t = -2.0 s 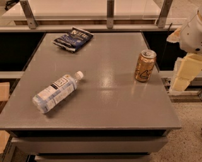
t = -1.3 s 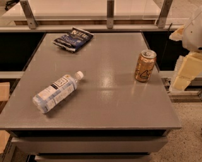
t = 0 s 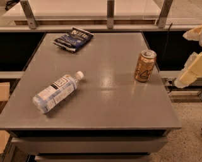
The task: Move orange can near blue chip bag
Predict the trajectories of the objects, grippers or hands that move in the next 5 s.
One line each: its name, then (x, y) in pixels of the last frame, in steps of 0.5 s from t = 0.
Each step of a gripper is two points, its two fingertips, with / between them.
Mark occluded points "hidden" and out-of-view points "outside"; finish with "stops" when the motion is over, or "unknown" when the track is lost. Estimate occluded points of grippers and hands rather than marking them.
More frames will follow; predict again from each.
robot gripper: (177, 84)/(184, 35) (181, 88)/(190, 41) (179, 91)/(190, 46) (174, 93)/(188, 49) (170, 93)/(184, 51) (166, 92)/(181, 53) (161, 90)/(176, 54) (157, 88)/(173, 54) (154, 86)/(170, 54) (151, 84)/(167, 53) (148, 84)/(162, 53)

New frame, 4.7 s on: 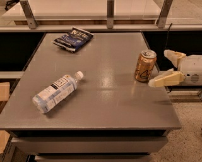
orange soda can: (146, 66) (146, 66) (146, 66) (146, 66) (146, 66) (146, 66) (146, 66) (143, 66) (142, 67) (141, 67) (140, 67)
robot gripper: (150, 84)/(165, 53) (147, 84)/(161, 54) (143, 84)/(156, 54) (140, 84)/(152, 54) (139, 82)/(150, 53) (137, 81)/(148, 51) (134, 79)/(145, 49) (130, 74)/(138, 51) (128, 72)/(135, 52) (127, 71)/(133, 53) (127, 72)/(132, 55)

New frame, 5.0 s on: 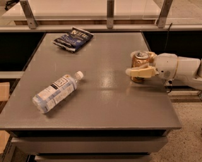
orange soda can: (140, 67) (141, 64) (143, 59) (146, 53) (148, 44) (143, 34) (138, 27) (132, 22) (124, 21) (115, 22) (106, 24)
robot gripper: (127, 72)/(132, 55) (128, 68)/(133, 52) (131, 64)/(135, 49) (133, 58)/(137, 43) (134, 48)/(139, 34) (130, 38)/(135, 25) (125, 28)/(130, 18) (119, 24)/(125, 14) (112, 22)/(117, 13) (103, 24)/(108, 15) (95, 26)/(99, 17)

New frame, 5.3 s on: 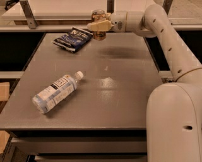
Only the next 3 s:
orange soda can: (99, 25) (99, 27) (98, 29) (96, 34) (95, 35) (94, 35) (93, 35)
robot gripper: (88, 27)/(93, 18) (88, 28)/(92, 20) (88, 30)/(92, 22) (86, 34)/(90, 27) (85, 36)/(89, 29) (84, 36)/(88, 29) (83, 36)/(87, 28)

